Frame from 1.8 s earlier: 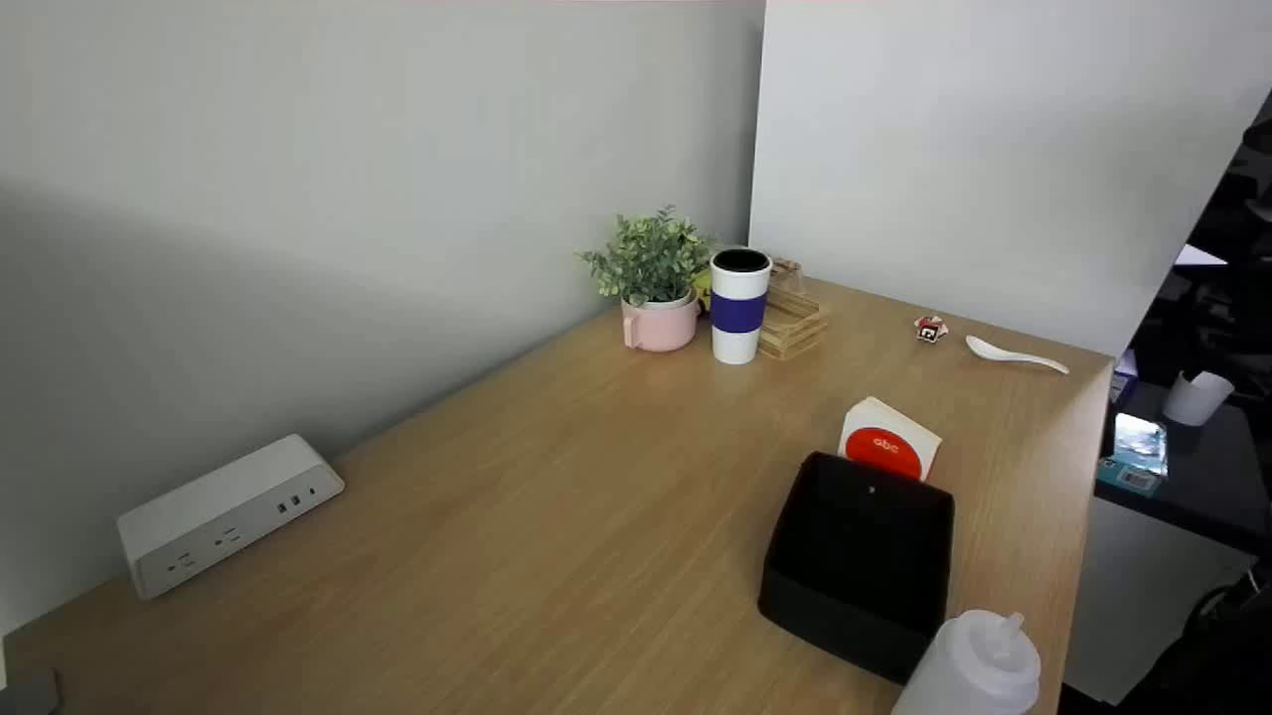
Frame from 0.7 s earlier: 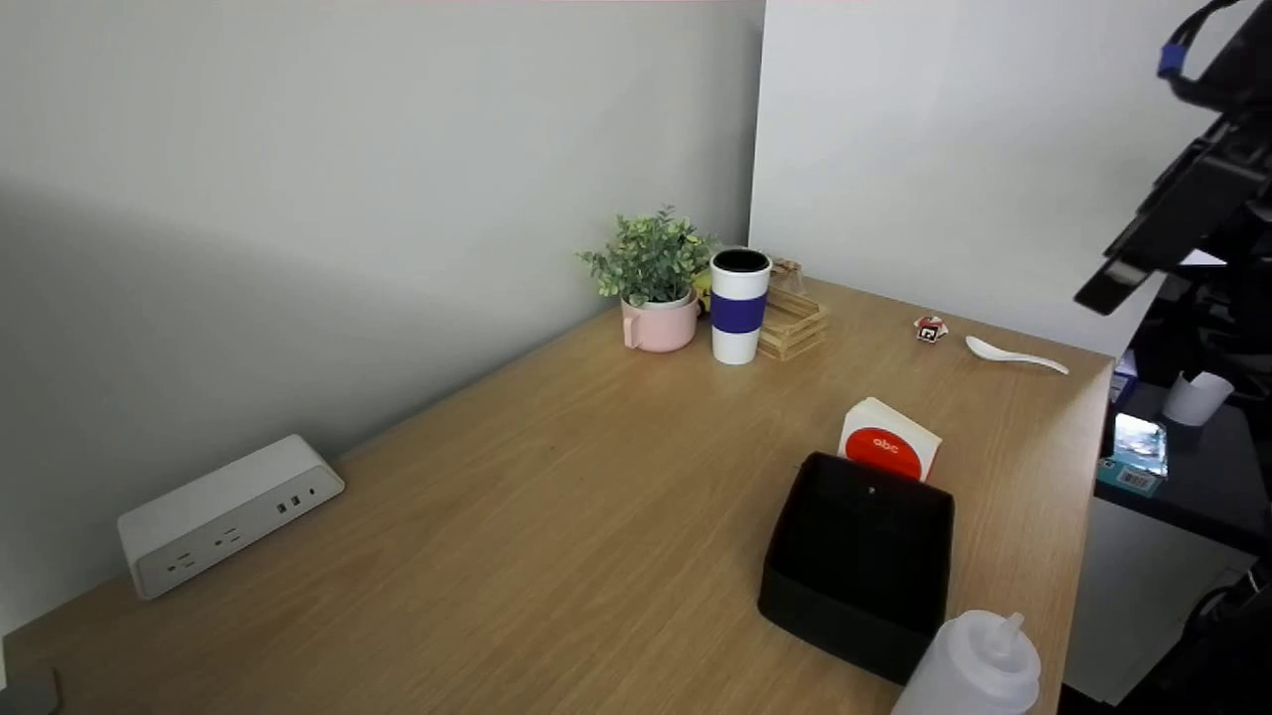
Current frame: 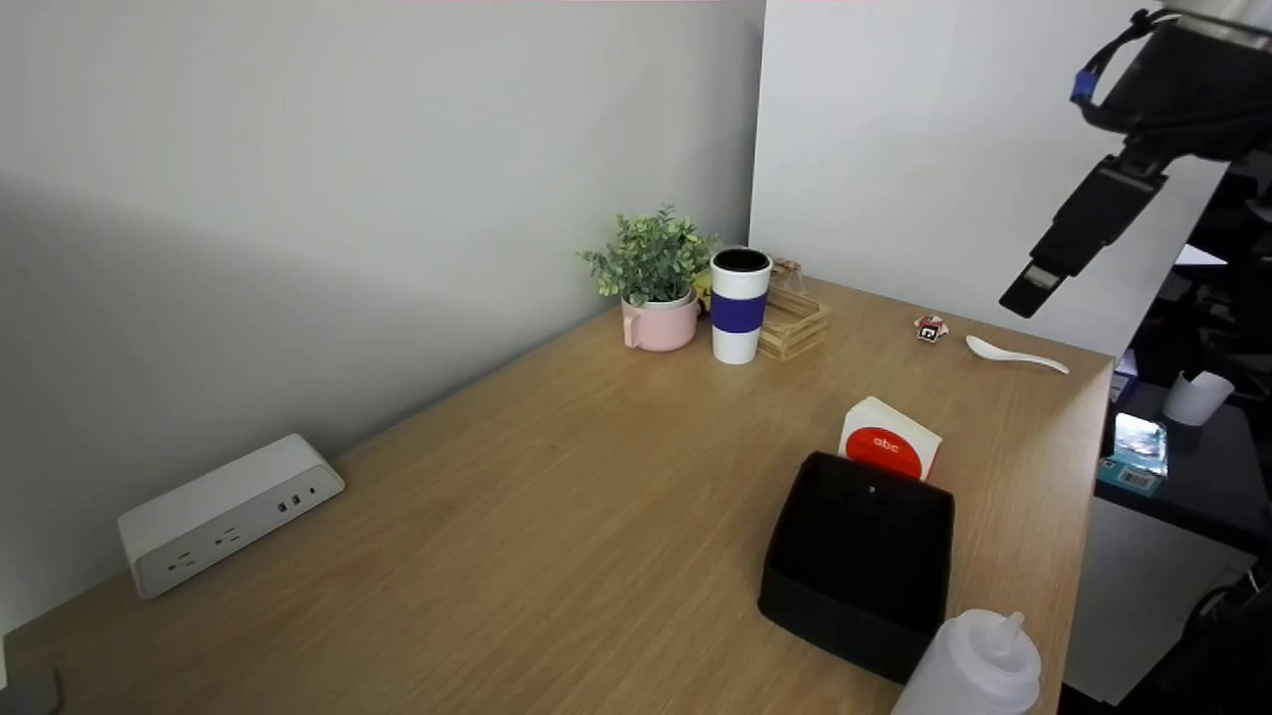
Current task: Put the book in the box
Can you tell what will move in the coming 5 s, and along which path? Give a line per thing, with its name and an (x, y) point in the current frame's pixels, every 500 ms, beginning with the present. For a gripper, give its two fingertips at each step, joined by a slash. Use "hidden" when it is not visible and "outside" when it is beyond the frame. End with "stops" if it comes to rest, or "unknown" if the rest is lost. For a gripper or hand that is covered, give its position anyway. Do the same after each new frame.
gripper: (1046, 269)/(1017, 307) (1020, 214)/(988, 235) (978, 246)/(949, 265) (965, 247)/(935, 263) (883, 289)/(851, 298) (864, 312)/(831, 321) (865, 335)/(829, 345) (883, 383)/(837, 396) (904, 407)/(852, 420) (916, 422)/(862, 438) (914, 446)/(874, 458)

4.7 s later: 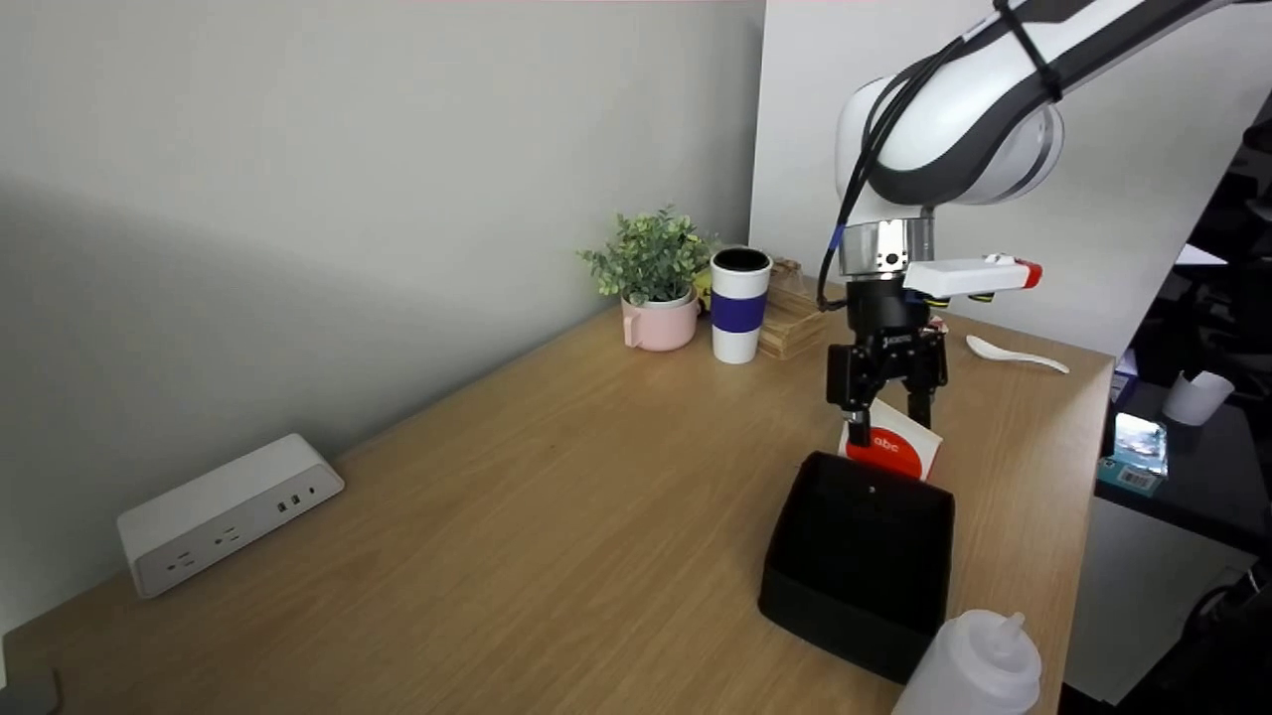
small white and red abc book: (884, 451) (882, 455) (880, 459) (894, 449) (944, 443) (955, 402) (923, 391) (907, 414) (948, 474) (957, 480) (916, 449)
gripper: (918, 432)/(865, 448) (909, 455)/(882, 464) (899, 459)/(891, 462) (909, 452)/(900, 454) (958, 436)/(946, 440) (974, 392)/(962, 397) (935, 386)/(930, 394) (922, 410)/(922, 417) (969, 467)/(975, 475) (975, 473)/(979, 480) (931, 437)/(934, 444)

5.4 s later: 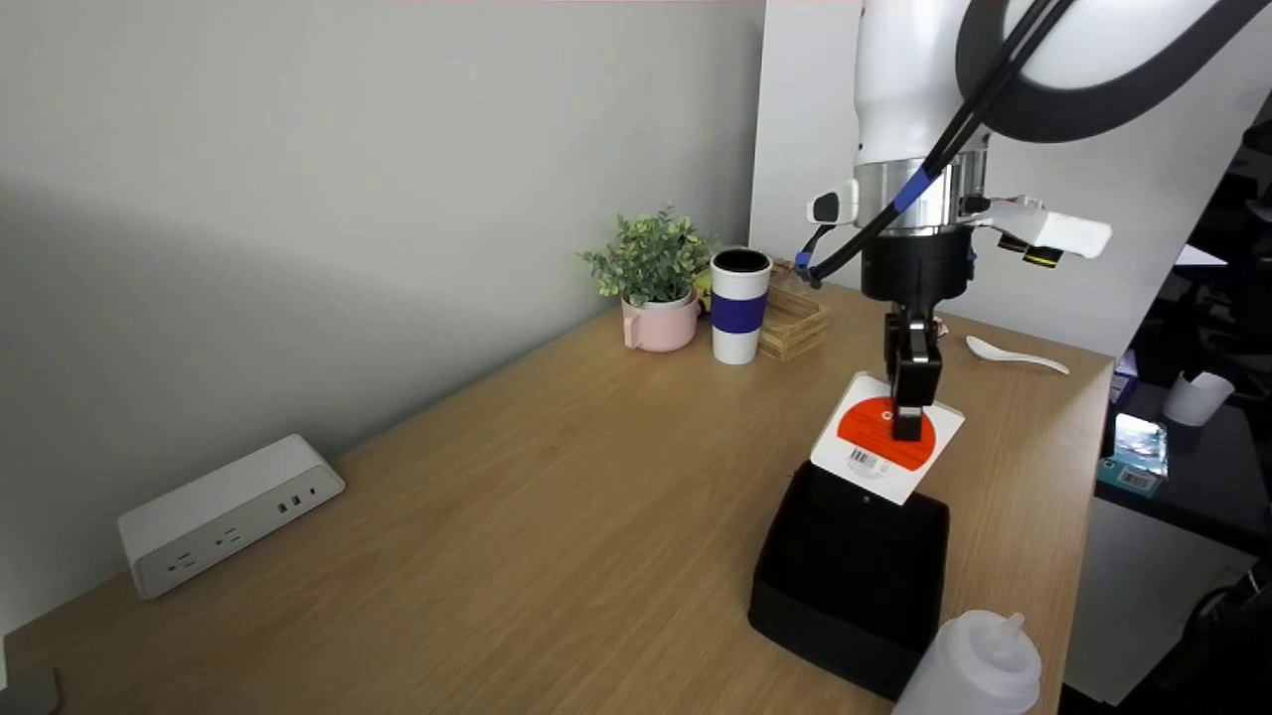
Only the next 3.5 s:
small white and red abc book: (886, 437) (879, 453) (874, 463) (870, 472) (865, 484) stops
gripper: (903, 431)/(906, 438) (895, 449)/(896, 456) (892, 459)/(893, 466) (887, 461)/(888, 467) (876, 453)/(875, 472) (873, 429)/(867, 466) (893, 408)/(876, 446) (936, 404)/(914, 442)

